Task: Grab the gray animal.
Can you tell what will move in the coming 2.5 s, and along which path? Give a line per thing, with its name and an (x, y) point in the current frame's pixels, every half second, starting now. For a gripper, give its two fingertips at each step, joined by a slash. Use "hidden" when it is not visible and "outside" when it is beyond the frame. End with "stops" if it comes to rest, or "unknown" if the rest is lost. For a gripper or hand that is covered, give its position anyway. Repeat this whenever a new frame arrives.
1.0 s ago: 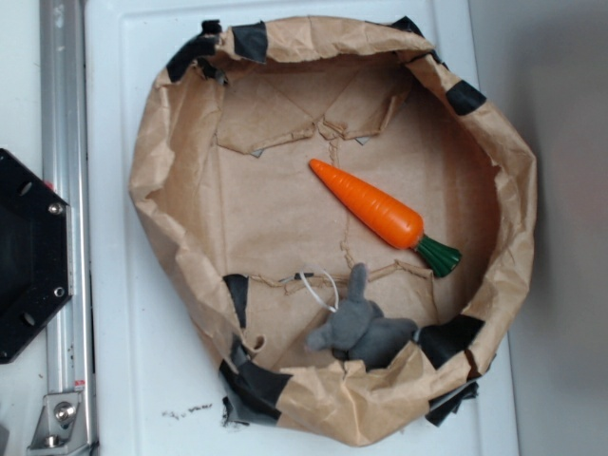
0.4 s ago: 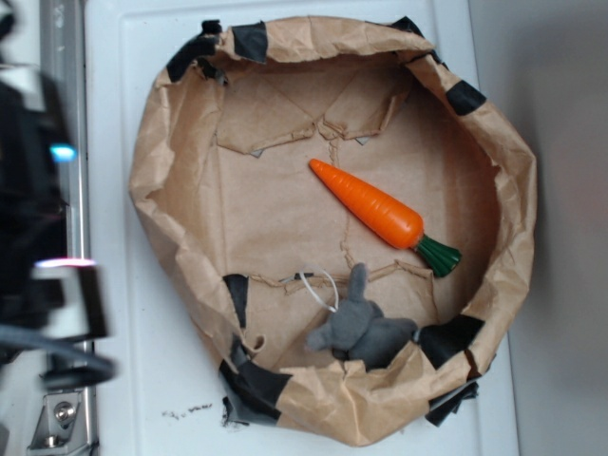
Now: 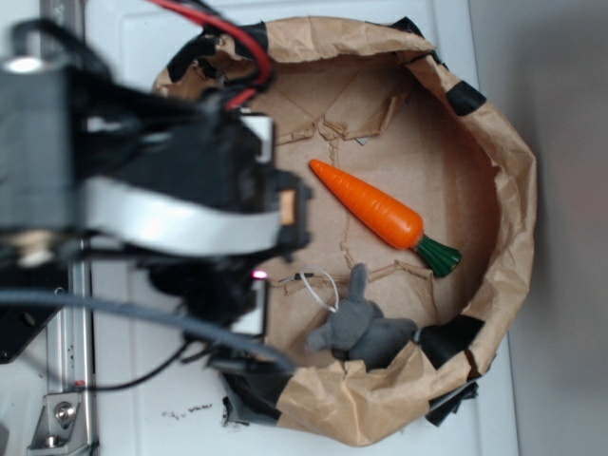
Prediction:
gray plush animal: (361, 328) (361, 328) (361, 328) hidden hidden (302, 249)
black robot gripper: (255, 140)/(247, 306) (337, 201)/(319, 318) (355, 270)/(328, 358) (360, 297)/(339, 359) (331, 302)/(321, 338) (317, 217)/(308, 255)

